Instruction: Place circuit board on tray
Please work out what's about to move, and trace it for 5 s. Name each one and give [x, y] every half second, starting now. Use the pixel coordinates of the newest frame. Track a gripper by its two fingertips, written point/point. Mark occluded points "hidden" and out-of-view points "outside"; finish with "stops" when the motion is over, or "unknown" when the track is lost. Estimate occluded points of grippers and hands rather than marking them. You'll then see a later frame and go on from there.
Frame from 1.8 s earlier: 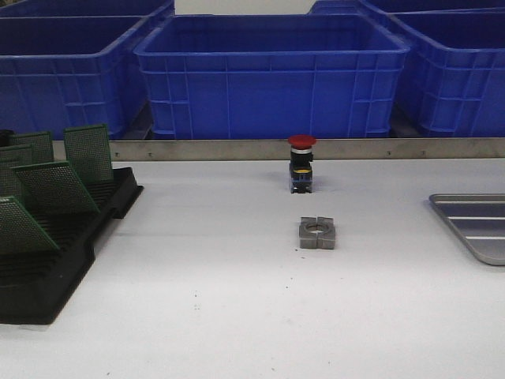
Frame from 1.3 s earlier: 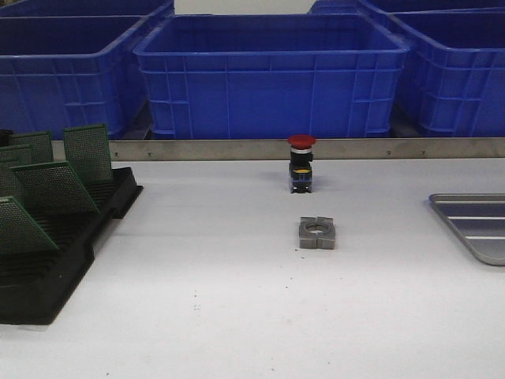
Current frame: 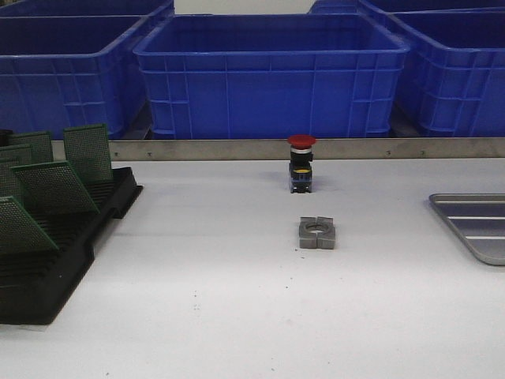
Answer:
green perforated circuit board: hidden hidden hidden hidden hidden [89, 150] [220, 163] [258, 163] stops
robot's left gripper: outside outside outside outside outside [74, 91]/[74, 91] [242, 132]/[242, 132] [252, 130]/[252, 130] stops
robot's right gripper: outside outside outside outside outside outside outside outside outside outside [395, 131]/[398, 137]

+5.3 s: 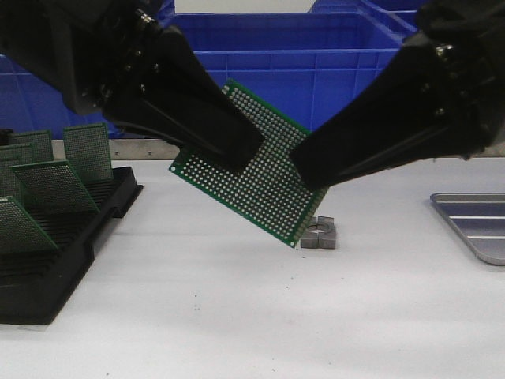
green perforated circuit board: [259, 163] [255, 167] [326, 190] [421, 197] [487, 191] [491, 222] stops
green perforated circuit board: [9, 226] [9, 226] [9, 226] [9, 226] [9, 226] [9, 226] [9, 226] [9, 226] [9, 225] [68, 197] [166, 151]
robot's left gripper: [253, 131]/[253, 131] [248, 136]/[251, 133] [241, 138]/[262, 124] [242, 136]/[263, 121] [242, 136]/[263, 121] [219, 150]/[235, 143] [94, 124]/[83, 145] outside [14, 215]/outside [10, 199]/[9, 199] [164, 96]/[164, 96]
robot's right gripper: [314, 139]/[321, 146] [308, 140]/[308, 141] [349, 171]/[349, 171] outside outside [503, 180]/outside outside outside outside outside [482, 92]/outside

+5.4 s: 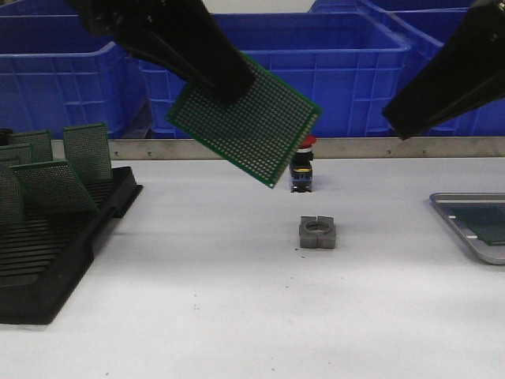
green perforated circuit board: [244, 114] [272, 122] [273, 126] [352, 191] [446, 196] [490, 215] [495, 224] stops
robot's left gripper: [245, 69]/[245, 69] [276, 73]/[276, 73] [275, 75]/[276, 74] [267, 81]/[284, 68] [265, 81]/[284, 69] [265, 82]/[283, 70] [265, 82]/[283, 70] [265, 77]/[272, 73] [189, 46]/[189, 46] [20, 7]/[20, 7] outside
robot's right gripper: [400, 101]/[405, 109] [322, 99]/[323, 111] [321, 106]/[321, 107] [359, 154]/[359, 154] [461, 179]/[462, 179] outside outside outside outside outside outside

